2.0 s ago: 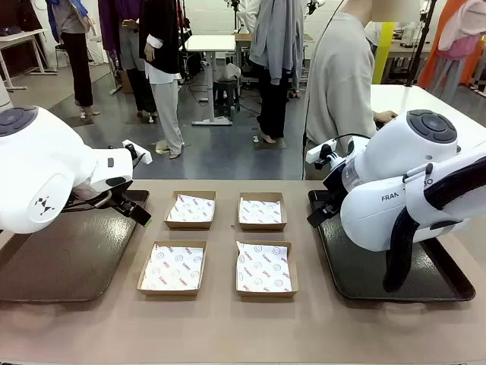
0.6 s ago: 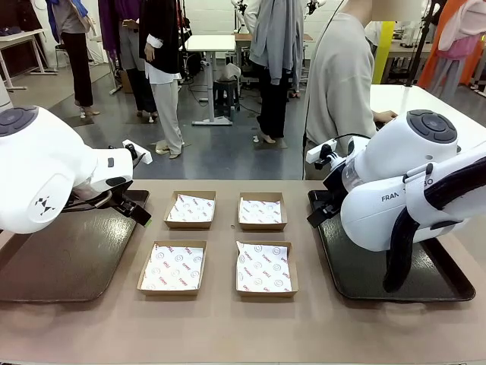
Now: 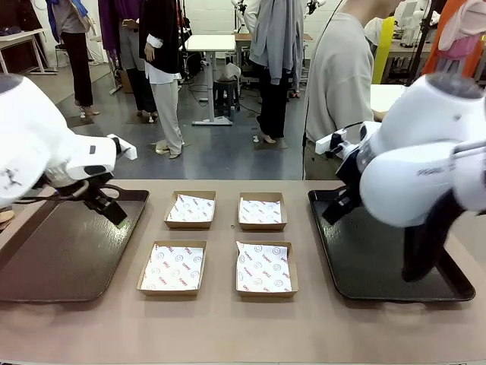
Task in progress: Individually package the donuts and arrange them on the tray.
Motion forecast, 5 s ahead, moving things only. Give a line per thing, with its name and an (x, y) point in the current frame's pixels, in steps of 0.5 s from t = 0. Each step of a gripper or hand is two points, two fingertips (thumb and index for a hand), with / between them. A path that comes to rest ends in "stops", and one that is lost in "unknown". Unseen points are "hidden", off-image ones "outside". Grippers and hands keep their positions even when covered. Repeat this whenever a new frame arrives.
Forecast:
small black serving tray: hidden (410, 123) (408, 126) (396, 134) (365, 132) (323, 127) (265, 128) (238, 135) (233, 144) (226, 151) (225, 153)
purple donut with white drizzle: hidden hidden hidden (371, 128) (337, 123) (302, 115) (252, 115) (228, 120) (222, 129) (211, 135) (208, 137)
chocolate sprinkled donut: hidden hidden hidden (384, 121) (364, 120) (334, 118) (285, 120) (262, 126) (259, 134) (249, 139) (247, 140)
yellow frosted donut: hidden hidden hidden (401, 136) (354, 133) (307, 125) (249, 125) (220, 132) (213, 142) (205, 150) (204, 152)
red frosted donut: hidden (416, 115) (418, 117) (416, 128) (385, 129) (342, 127) (285, 130) (258, 137) (257, 147) (251, 153) (250, 154)
hand on the left: outside (399, 135)/(400, 142) (394, 136)/(393, 144) (375, 138)/(371, 146) (323, 127)/(318, 136) (279, 116)/(274, 123) (225, 114)/(218, 121) (197, 121)/(191, 126) (187, 131)/(181, 135) (174, 140)/(168, 145) (170, 143)/(165, 149)
hand on the right: (390, 117)/(399, 115) (391, 111)/(399, 108) (394, 108)/(402, 106) (402, 115)/(410, 117) (394, 121)/(402, 123) (362, 124)/(370, 128) (310, 129)/(318, 134) (285, 134)/(294, 141) (287, 144)/(295, 149) (280, 148)/(288, 152) (279, 148)/(287, 152)
robot's left gripper: (123, 226)/(98, 207) (93, 217)/(66, 199) (97, 220)/(71, 202) (114, 200)/(97, 205) (72, 157)/(79, 194) (11, 168)/(19, 207) outside stops
robot's right gripper: (351, 205)/(325, 223) (412, 210)/(382, 231) (402, 208)/(372, 229) (401, 217)/(380, 209) (452, 200)/(466, 159) outside outside stops

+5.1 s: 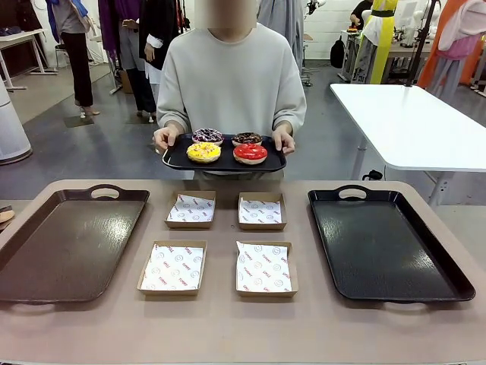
small black serving tray: (225, 153) (229, 147) (235, 144) (240, 140) (242, 139) stops
purple donut with white drizzle: (207, 137) (212, 132) (219, 129) (223, 126) (226, 125) stops
chocolate sprinkled donut: (247, 140) (251, 135) (257, 132) (261, 129) (263, 128) stops
yellow frosted donut: (204, 152) (208, 147) (215, 144) (219, 139) (223, 138) stops
red frosted donut: (250, 154) (253, 148) (259, 146) (264, 141) (266, 139) stops
hand on the left: (170, 143)/(165, 149) (176, 137)/(170, 143) (184, 135)/(178, 140) (188, 131)/(183, 136) (191, 130)/(186, 135) stops
hand on the right: (279, 148)/(287, 152) (281, 142)/(289, 146) (286, 141)/(295, 146) (291, 138)/(299, 144) (294, 136)/(301, 142) (296, 136)/(303, 142) stops
robot's right gripper: outside outside outside outside outside (465, 200)/(450, 161) (401, 213)/(363, 194) (356, 235)/(315, 230) (348, 235)/(307, 229) (346, 236)/(305, 231) (319, 244)/(278, 237)

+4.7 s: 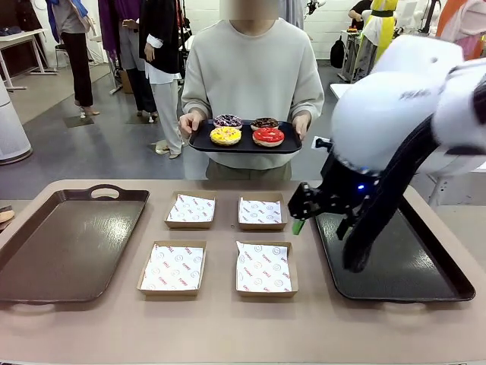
paper-lined cardboard box: (266, 268) (266, 268) (266, 268) (266, 268) (265, 269) (266, 260) (273, 213) (277, 171) (272, 159) stops
small black serving tray: (245, 137) (244, 137) (245, 137) (245, 137) (245, 138) (244, 138) (244, 138) (243, 139) (242, 142) (242, 145) (242, 146)
purple donut with white drizzle: (228, 122) (226, 122) (227, 122) (228, 122) (227, 123) (227, 124) (226, 124) (226, 124) (221, 117) (215, 102) (253, 136)
yellow frosted donut: (226, 136) (224, 136) (225, 136) (226, 137) (225, 138) (225, 138) (224, 138) (223, 139) (222, 143) (222, 147) (221, 148)
red frosted donut: (268, 137) (267, 137) (267, 137) (268, 137) (268, 138) (267, 138) (266, 138) (266, 139) (265, 142) (265, 145) (264, 146)
hand on the left: (194, 128)/(189, 134) (193, 128)/(188, 134) (194, 128)/(188, 134) (194, 129)/(189, 135) (194, 129)/(189, 135) (195, 129)/(192, 133) (201, 123)/(209, 120) (209, 120)/(229, 113) (213, 118)/(234, 114) (210, 103)/(226, 100) (247, 136)/(267, 135)
robot's right gripper: (339, 238)/(297, 232) (315, 251)/(274, 244) (313, 270)/(274, 264) (304, 273)/(277, 270) (294, 273)/(287, 273) (291, 267)/(290, 267) (304, 214)/(303, 214) (303, 164)/(302, 164) (298, 151)/(297, 151) stops

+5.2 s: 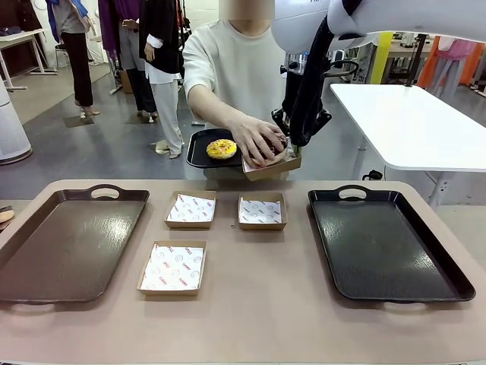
paper-lined cardboard box: (271, 157) (271, 159) (271, 159) (295, 142) (366, 167) (373, 207) (368, 216) stops
small black serving tray: (241, 147) (240, 148) (233, 148) (226, 148) (226, 147) (236, 144) (244, 142) (247, 140) stops
purple donut with white drizzle: (269, 150) (268, 155) (268, 155) (291, 140) (359, 165) (365, 207) (360, 216) stops
chocolate sprinkled donut: (260, 133) (257, 134) (253, 136) (245, 136) (245, 135) (255, 132) (263, 130) (265, 129) stops
yellow frosted donut: (221, 149) (220, 150) (214, 150) (206, 149) (207, 147) (216, 143) (224, 141) (227, 139) stops
red frosted donut: (264, 147) (263, 147) (257, 148) (249, 148) (251, 146) (259, 144) (267, 142) stops
hand on the left: (262, 149)/(283, 149) (235, 120)/(255, 116) (184, 140)/(178, 150) (175, 142)/(169, 147) (175, 141)/(169, 146) (185, 137)/(178, 141) (194, 135)/(187, 140) (198, 133)/(191, 138) (199, 133)/(192, 138) stops
hand on the right: (292, 141)/(298, 147) (290, 141)/(296, 147) (285, 141)/(291, 147) (278, 142)/(285, 147) (279, 141)/(285, 146) (288, 138)/(294, 144) (295, 138)/(301, 143) stops
robot's left gripper: outside outside outside (6, 164)/(2, 200) (66, 156)/(42, 179) (118, 185)/(81, 192) (135, 211)/(97, 211) (149, 233)/(111, 232) (160, 249)/(122, 248) (163, 263)/(125, 263) (163, 263)/(125, 263)
robot's right gripper: (297, 151)/(296, 151) (297, 151)/(296, 151) (297, 151)/(296, 151) (325, 135)/(324, 135) (396, 163)/(396, 163) (402, 202)/(401, 202) (394, 214)/(393, 214) stops

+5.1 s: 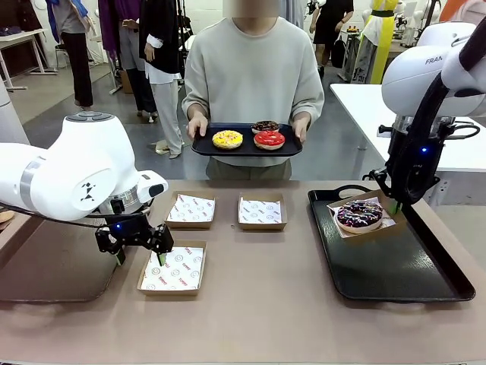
paper-lined cardboard box: (368, 217) (367, 220) (365, 232) (364, 244) (362, 245) (361, 246) (361, 249) (361, 253) stops
paper-lined cardboard box: (173, 268) (173, 268) (173, 268) (173, 268) (173, 268) (173, 268) (173, 268) (173, 268) (173, 258) (174, 235) (174, 212)
purple donut with white drizzle: (360, 217) (360, 220) (358, 230) (358, 243) (357, 245) (355, 246) (355, 248) (355, 252) stops
robot's left gripper: (163, 263)/(125, 262) (161, 262)/(123, 262) (157, 264)/(119, 265) (163, 275)/(126, 275) (165, 273)/(127, 273) (165, 272)/(128, 272) (150, 274)/(149, 274) (152, 273)/(148, 273) (152, 271)/(151, 271) (151, 264)/(150, 264) (147, 216)/(147, 216)
robot's right gripper: (394, 213)/(394, 213) (395, 216)/(394, 216) (392, 225)/(391, 225) (392, 240)/(391, 240) (390, 243)/(389, 243) (388, 245)/(388, 245) (394, 245)/(379, 243) (399, 246)/(374, 242) (408, 243)/(369, 238) (403, 232)/(366, 220) (464, 190)/(448, 152)

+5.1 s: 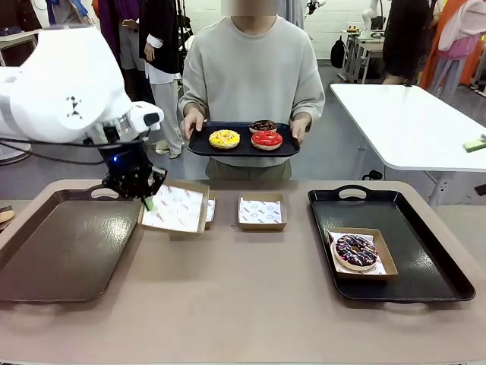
paper-lined cardboard box: (175, 207) (188, 186) (196, 182) (198, 179) (198, 180) (198, 181) (198, 182) (198, 182) (191, 178) (173, 177) (137, 189)
small black serving tray: (244, 139) (243, 141) (243, 143) (245, 144) (250, 144) (255, 146) (260, 145) (249, 144) (241, 144) stops
chocolate sprinkled donut: (263, 127) (263, 129) (262, 130) (249, 126) (220, 140) (205, 177) (204, 182) (204, 182) (197, 180) (180, 179) (145, 192)
yellow frosted donut: (224, 139) (224, 141) (223, 143) (225, 144) (230, 145) (235, 148) (240, 145) (229, 143) (221, 144) (218, 144) (219, 140)
red frosted donut: (267, 140) (266, 142) (265, 143) (267, 144) (271, 145) (276, 147) (281, 145) (270, 144) (262, 144) (260, 144) (262, 141)
hand on the left: (198, 129)/(188, 138) (226, 119)/(239, 112) (251, 125)/(271, 120) (242, 128)/(263, 124) (219, 138)/(239, 138) (208, 171)/(226, 178) (212, 155)/(225, 160) (201, 141)/(200, 144) (191, 138)/(185, 142) stops
hand on the right: (295, 136)/(301, 141) (294, 138)/(300, 143) (293, 139)/(299, 144) (295, 140)/(301, 145) (298, 140)/(304, 145) (303, 141)/(308, 145) (308, 141)/(313, 145) (298, 140)/(304, 145) (291, 141)/(297, 146) (287, 141)/(294, 147) (289, 138)/(295, 143)
robot's left gripper: (149, 207)/(149, 207) (164, 183)/(163, 183) (174, 180)/(173, 180) (176, 179)/(175, 179) (175, 179)/(175, 179) (175, 179)/(175, 179) (175, 179)/(175, 179) (175, 179)/(175, 179) (175, 179)/(175, 179) (151, 171)/(151, 172) (106, 192)/(106, 192)
robot's right gripper: (477, 193)/(465, 152) outside outside outside outside outside outside outside outside (449, 206)/(435, 177) (383, 173)/(358, 149)

